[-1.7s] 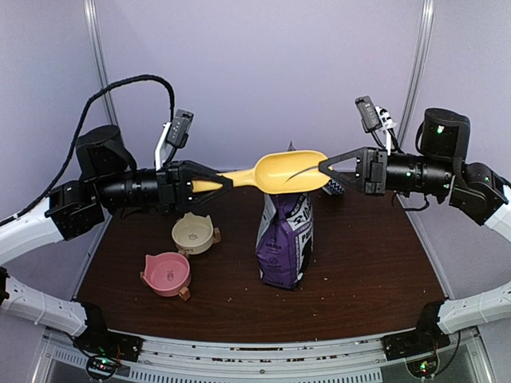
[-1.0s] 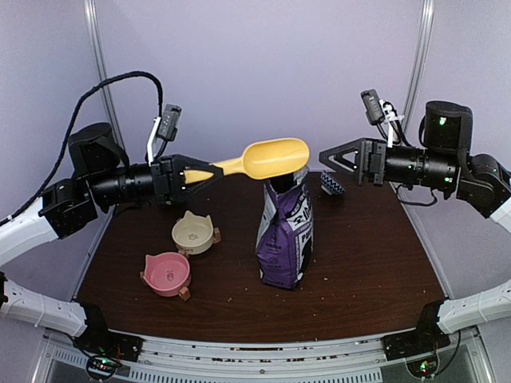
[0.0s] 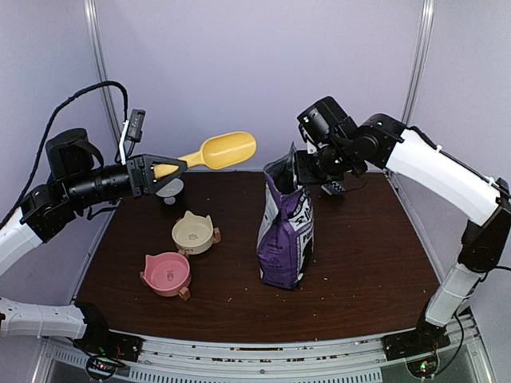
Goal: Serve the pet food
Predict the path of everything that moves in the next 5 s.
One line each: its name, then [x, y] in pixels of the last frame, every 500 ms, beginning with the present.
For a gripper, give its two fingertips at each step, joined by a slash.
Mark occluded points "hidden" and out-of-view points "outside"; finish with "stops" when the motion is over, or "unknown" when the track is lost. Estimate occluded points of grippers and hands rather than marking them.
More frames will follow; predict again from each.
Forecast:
yellow plastic scoop: [212, 155] [209, 154] [202, 163] [196, 205] [190, 251] [223, 249] hidden [263, 257] [268, 268] [256, 259] [246, 248]
purple pet food bag: [286, 224] [324, 218] [318, 238] [301, 256] [286, 269] [288, 267] [289, 265] [292, 266] [298, 270] [301, 266] [305, 263]
robot's left gripper: [183, 165]/[185, 165] [180, 164]/[183, 164] [175, 171]/[177, 171] [164, 223]/[166, 224] [163, 254]/[165, 255] [199, 252]/[203, 254] [241, 239]/[248, 242] [253, 257]/[257, 261] [260, 271]/[262, 275] [255, 264]/[257, 265] [226, 248]/[228, 245]
robot's right gripper: [302, 175]/[304, 175] [352, 164]/[352, 164] [299, 191]/[300, 191] [229, 256]/[229, 256] [233, 248]/[233, 248] [239, 238]/[239, 238] [242, 230]/[242, 230] [248, 232]/[248, 232] [252, 240]/[252, 240] [259, 232]/[259, 232] [266, 227]/[266, 227]

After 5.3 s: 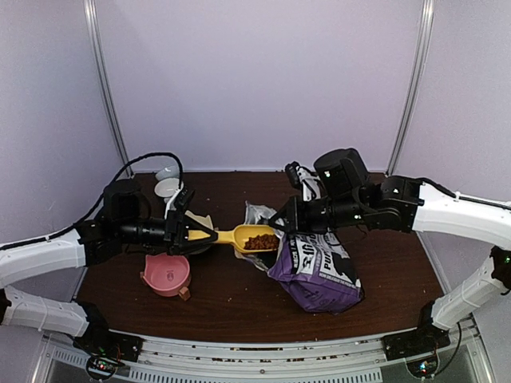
yellow plastic scoop: [241, 239] [235, 233] [230, 227] [222, 211] [200, 191] [176, 212] [171, 230] [170, 232] [168, 228] [164, 225] [161, 218]
robot's left gripper: [215, 240]/[216, 236] [207, 238]/[207, 235] [199, 235]/[198, 232] [194, 222]/[191, 218] [175, 204]/[173, 199] [153, 228]/[153, 222] [154, 241]/[155, 236] [154, 234]/[155, 229] [150, 230]/[153, 225] [148, 227]/[151, 223] [144, 219]/[149, 216]
robot's right gripper: [272, 222]/[272, 222] [276, 218]/[276, 218] [283, 212]/[283, 212] stops

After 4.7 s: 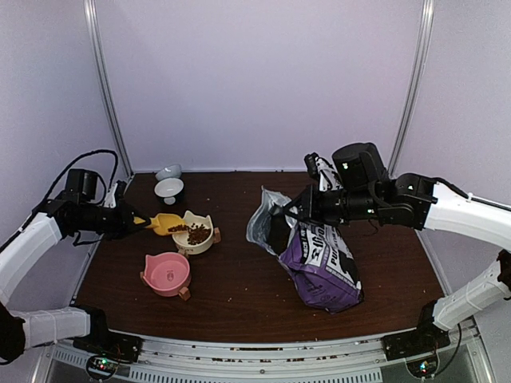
yellow plastic scoop: [162, 224] [161, 213] [177, 186] [212, 227] [237, 247] hidden [282, 261] [260, 248] [249, 235] [243, 227] [260, 239]
purple pet food bag: [307, 252] [307, 252] [306, 253] [300, 260] [297, 266] [305, 265] [315, 264] stops
robot's left gripper: [145, 225]/[149, 222] [144, 214]/[150, 212] [157, 188]/[161, 188] [185, 227]/[188, 229] [235, 246]/[240, 249] [272, 251]/[277, 255] [275, 264]/[278, 267] [240, 246]/[241, 245] [221, 237]/[222, 234] [211, 230]/[211, 227] [234, 230]/[238, 230]
robot's right gripper: [286, 210]/[286, 210] [284, 210]/[284, 210] [280, 213]/[280, 213] [260, 225]/[260, 225] [249, 231]/[249, 231] [265, 229]/[265, 229] [275, 226]/[275, 226] [282, 220]/[282, 220] [286, 216]/[287, 216] [290, 215]/[290, 215] [279, 219]/[279, 219]

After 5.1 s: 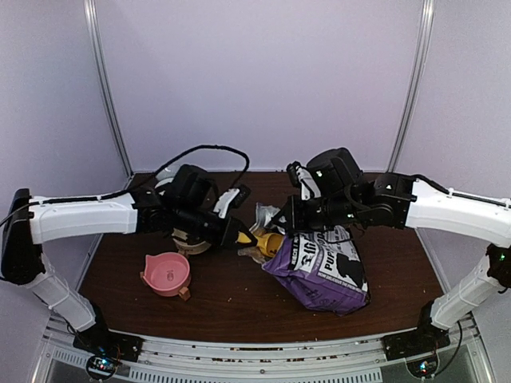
yellow plastic scoop: [264, 243] hidden hidden [288, 264] [280, 271] [264, 253] [254, 240] [246, 231] [241, 224] [233, 208] [204, 200]
robot's left gripper: [249, 241]/[254, 242] [270, 233]/[275, 238] [276, 246]/[280, 251] [278, 263]/[280, 268] [270, 273]/[272, 275] [249, 255]/[250, 252] [230, 242]/[230, 238] [216, 238]/[215, 234] [210, 233]/[208, 228] [204, 221]/[200, 217] [177, 212]/[175, 208]
robot's right gripper: [274, 221]/[274, 221] [271, 222]/[271, 222] [272, 224]/[272, 224] [274, 233]/[274, 233] [278, 231]/[278, 231] [283, 222]/[283, 222] [287, 218]/[287, 218] [289, 216]/[289, 216] stops

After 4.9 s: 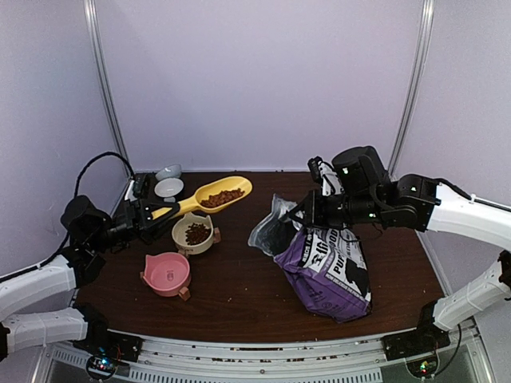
yellow plastic scoop: [208, 198] [174, 215] [169, 233] [165, 234] [162, 233] [159, 230] [154, 224] [156, 221] [159, 218] [168, 204] [206, 224]
robot's left gripper: [182, 211]/[179, 206] [154, 227]/[154, 222] [150, 241]/[151, 236] [147, 241]/[148, 236] [143, 238]/[146, 233] [142, 234]/[144, 229] [137, 227]/[141, 223] [141, 221]/[145, 218] [142, 219]/[147, 218] [147, 208]/[152, 208] [179, 220]/[181, 222]
robot's right gripper: [292, 214]/[292, 214] [292, 213]/[292, 213] [292, 213]/[292, 213] [293, 212]/[293, 212] [293, 212]/[293, 212] [294, 211]/[294, 211] [294, 210]/[294, 210] [294, 210]/[294, 210] [292, 211]/[292, 211] [290, 213]/[290, 213] [267, 226]/[267, 226]

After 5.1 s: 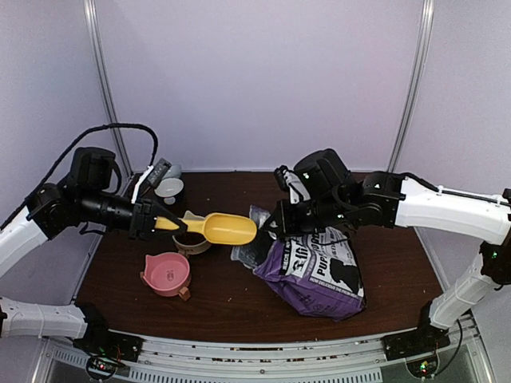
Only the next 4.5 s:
yellow plastic scoop: [212, 228] [245, 247] [253, 242] [267, 250] [279, 265] [271, 263] [257, 252] [245, 238] [235, 225] [231, 217]
purple pet food bag: [306, 265] [295, 266] [294, 264] [305, 264] [315, 267] [314, 265] [313, 264] [313, 263] stops
robot's left gripper: [185, 226]/[186, 228] [233, 247]/[239, 251] [243, 239]/[249, 243] [257, 252]/[262, 257] [269, 267]/[273, 272] [258, 267]/[260, 270] [236, 250]/[239, 248] [219, 240]/[220, 236] [207, 232]/[207, 227] [200, 223]/[198, 219]
robot's right gripper: [265, 227]/[265, 227] [250, 228]/[250, 228] [251, 224]/[251, 224] [262, 227]/[262, 227] [271, 236]/[271, 236] [273, 229]/[273, 229] [278, 223]/[278, 223] [279, 220]/[279, 220] [285, 216]/[285, 216] [286, 215]/[286, 215]

